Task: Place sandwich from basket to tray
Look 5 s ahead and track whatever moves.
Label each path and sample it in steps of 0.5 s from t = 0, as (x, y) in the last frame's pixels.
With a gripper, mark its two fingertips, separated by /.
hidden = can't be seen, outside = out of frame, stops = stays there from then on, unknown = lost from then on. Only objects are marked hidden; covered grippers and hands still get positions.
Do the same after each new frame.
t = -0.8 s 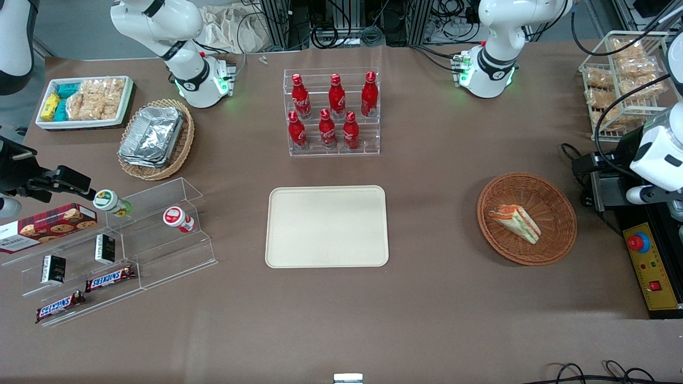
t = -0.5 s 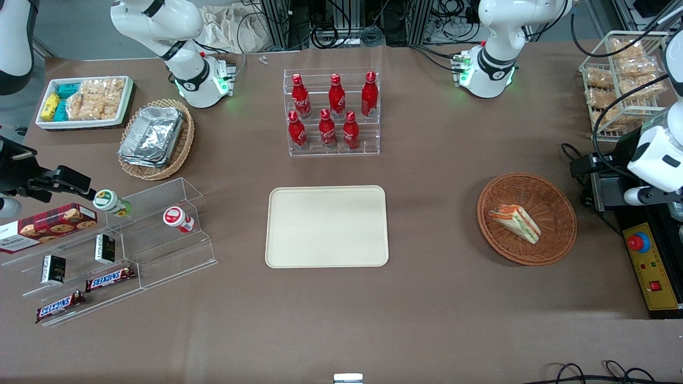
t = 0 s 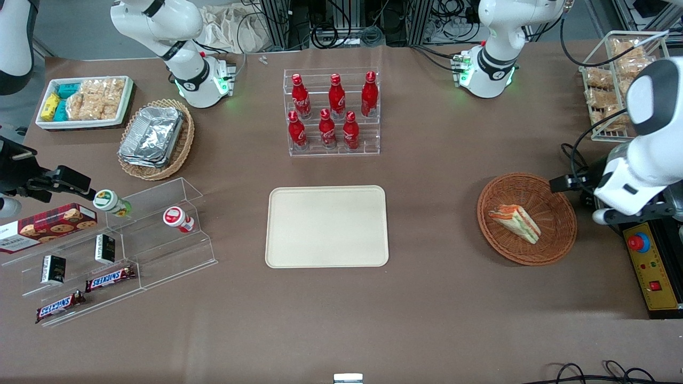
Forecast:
wrapped triangular sandwich: (516, 222) (516, 222) (516, 222) (516, 222) (519, 218) (531, 210) (537, 199) (486, 198) (418, 207) hidden hidden
gripper: (553, 190)/(591, 185) (528, 205)/(557, 192) (517, 227)/(539, 209) (511, 227)/(530, 209) (514, 226)/(523, 217) (533, 214)/(540, 206) (549, 198)/(555, 193) (478, 192)/(484, 190) (412, 201)/(418, 200) (377, 213)/(383, 213) (368, 220)/(377, 221)

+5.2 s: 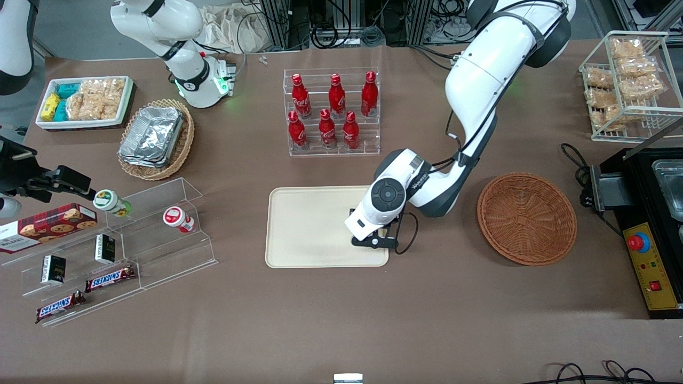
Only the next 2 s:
gripper: (363, 221)/(380, 222) (384, 208)/(417, 207) (458, 190)/(496, 182) (519, 196)/(560, 189) (534, 197)/(575, 189)

